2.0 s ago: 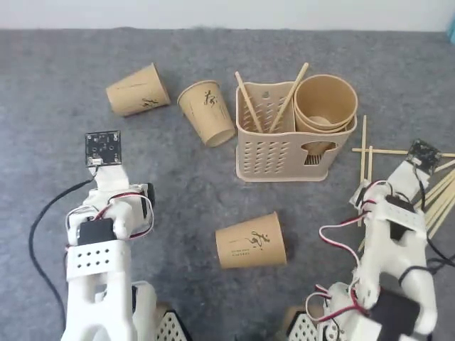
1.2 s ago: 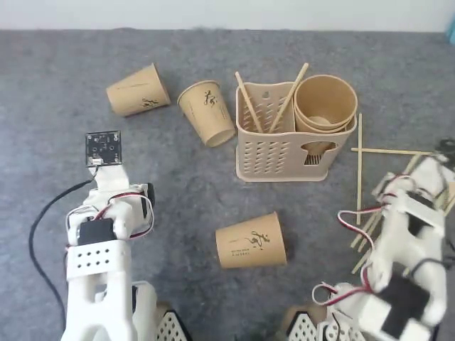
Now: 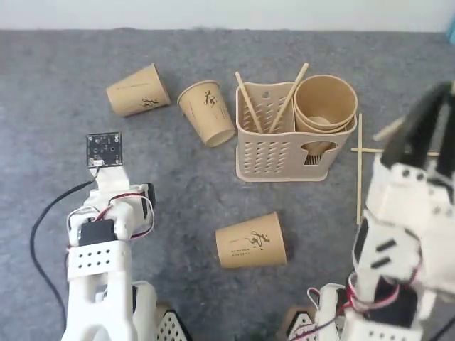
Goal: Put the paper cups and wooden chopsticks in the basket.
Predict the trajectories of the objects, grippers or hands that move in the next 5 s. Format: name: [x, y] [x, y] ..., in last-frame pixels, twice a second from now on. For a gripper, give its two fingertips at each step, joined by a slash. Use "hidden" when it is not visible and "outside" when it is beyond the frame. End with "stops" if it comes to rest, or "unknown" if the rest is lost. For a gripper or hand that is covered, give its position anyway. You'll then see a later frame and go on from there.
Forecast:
wooden chopstick: [419, 108] [346, 65] [293, 50] [266, 93] [251, 116] stops
wooden chopstick: [359, 169] hidden hidden [359, 169] [359, 169] [359, 169] [359, 169] [356, 165] [363, 152] [393, 137] [357, 103]
left gripper: [119, 189]/[150, 185] [121, 188]/[153, 182] [123, 187]/[154, 180] [123, 186]/[154, 178] [123, 186]/[154, 178] [123, 186]/[154, 178] [122, 186]/[157, 178] [122, 186]/[160, 177] stops
right gripper: [444, 84]/[453, 85] [360, 31]/[368, 32] [300, 10]/[308, 10] [290, 35]/[303, 34] [377, 99]/[390, 103] [393, 142]/[406, 149] [374, 143]/[387, 150] [363, 129]/[373, 134] [385, 118]/[390, 121] [429, 97]/[435, 99] [386, 55]/[394, 57]

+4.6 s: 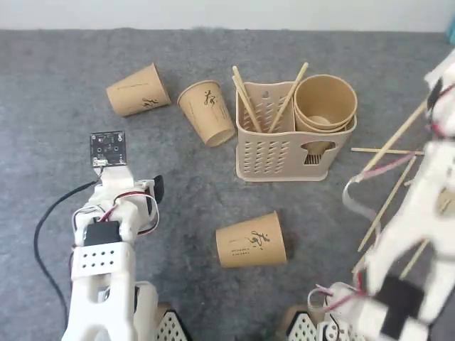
wooden chopstick: [400, 134] [346, 95] [293, 57] [278, 77] [263, 97] [254, 109] stops
left gripper: [122, 186]/[161, 176] [122, 186]/[161, 176] [122, 186]/[161, 176] [119, 184]/[158, 174] [116, 183]/[156, 172] [108, 163]/[151, 153] [111, 106]/[152, 98] [138, 76]/[176, 65] [115, 87]/[150, 77] [93, 99]/[123, 90] [60, 103]/[90, 93]
right gripper: [438, 92]/[444, 95] [373, 46]/[381, 48] [307, 0]/[318, 0] [336, 63]/[356, 68] [366, 127]/[394, 137] [391, 187]/[423, 202] [379, 223]/[407, 239] [371, 222]/[398, 239] stops

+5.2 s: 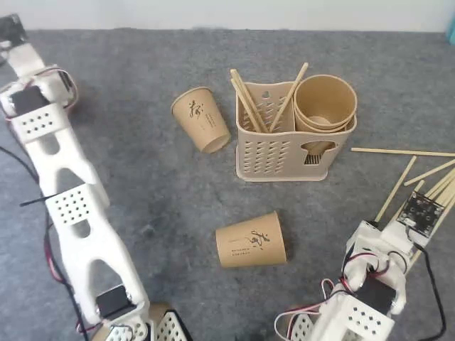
brown paper cup: hidden hidden hidden [42, 115] [80, 100] [118, 85] [201, 78] [288, 87] [315, 92] [313, 90] [311, 88]
left gripper: [45, 104]/[75, 94] [38, 109]/[71, 98] [31, 114]/[67, 103] [33, 116]/[72, 105] [73, 104]/[113, 98] [112, 91]/[153, 91] [181, 82]/[226, 92] [269, 84]/[312, 109] [304, 84]/[340, 117] [303, 80]/[332, 116] [302, 76]/[324, 114]

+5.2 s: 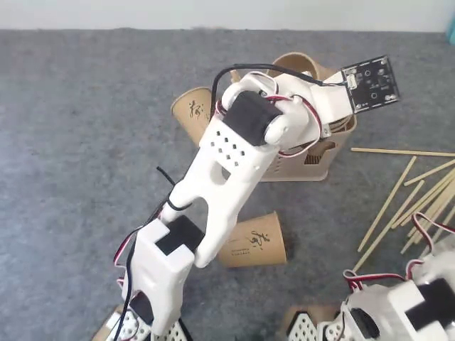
brown paper cup: [310, 87] [324, 100] stops
wooden chopstick: [441, 229] [441, 229] [441, 229] hidden hidden hidden hidden [414, 44] [335, 21] [297, 41] [290, 81]
left gripper: [301, 74]/[321, 114] [297, 75]/[320, 119] [208, 97]/[253, 130] [130, 150]/[175, 158] [126, 185]/[166, 186] [128, 188]/[167, 187] [130, 187]/[168, 185] [129, 182]/[167, 179] stops
right gripper: outside outside outside [445, 210]/[454, 223] [444, 207]/[454, 216] outside outside [439, 1]/[451, 3] [347, 0]/[356, 1] [300, 3]/[308, 5] [326, 46]/[348, 47]

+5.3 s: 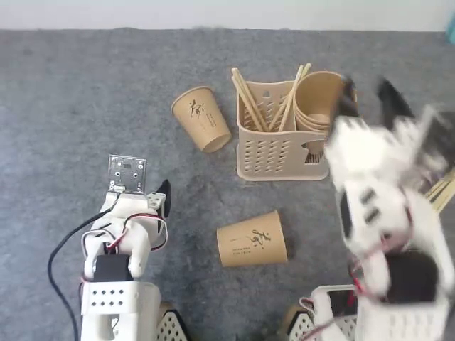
wooden chopstick: [442, 197] [442, 197] [442, 197] hidden [449, 200] [450, 200] [440, 146] [409, 77] [359, 43] [314, 39] [294, 49]
wooden chopstick: [441, 188] [441, 188] [441, 188] hidden hidden [450, 202] [442, 149] [431, 97] hidden hidden hidden
wooden chopstick: [446, 200] [446, 200] [446, 200] hidden hidden [450, 204] [441, 150] [410, 78] [361, 43] [316, 40] [295, 50]
wooden chopstick: [435, 210] [435, 210] [435, 210] hidden [444, 211] [447, 204] [446, 189] hidden hidden [309, 259] [288, 279]
right gripper: [349, 77]/[383, 78] [419, 199]/[448, 216] [435, 195]/[454, 215] [438, 188]/[454, 207] [448, 199]/[454, 207] outside outside [428, 31]/[434, 33] [369, 0]/[380, 0] [318, 0]/[327, 0] [298, 4]/[307, 5]

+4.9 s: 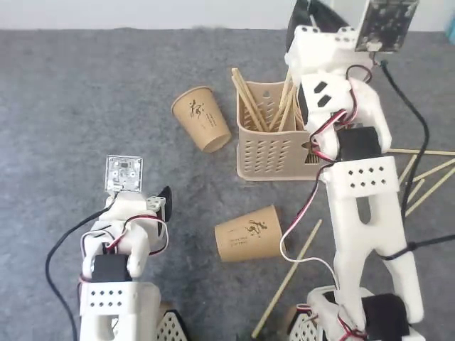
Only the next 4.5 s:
wooden chopstick: [298, 45] [277, 63] [283, 72] [287, 77] stops
wooden chopstick: [299, 47] [279, 63] [272, 81] hidden [283, 135] stops
wooden chopstick: [287, 278] [289, 280] [289, 280] [289, 280] [289, 280] [289, 280] [289, 280] [291, 280] [307, 272] [339, 245]
right gripper: [303, 0]/[312, 0] [280, 21]/[289, 25] [280, 40]/[300, 41] [299, 86]/[324, 85] [316, 172]/[343, 173] [317, 213]/[343, 218] [313, 227]/[335, 234] [315, 227]/[330, 233] [337, 219]/[344, 223] [376, 192]/[382, 196]

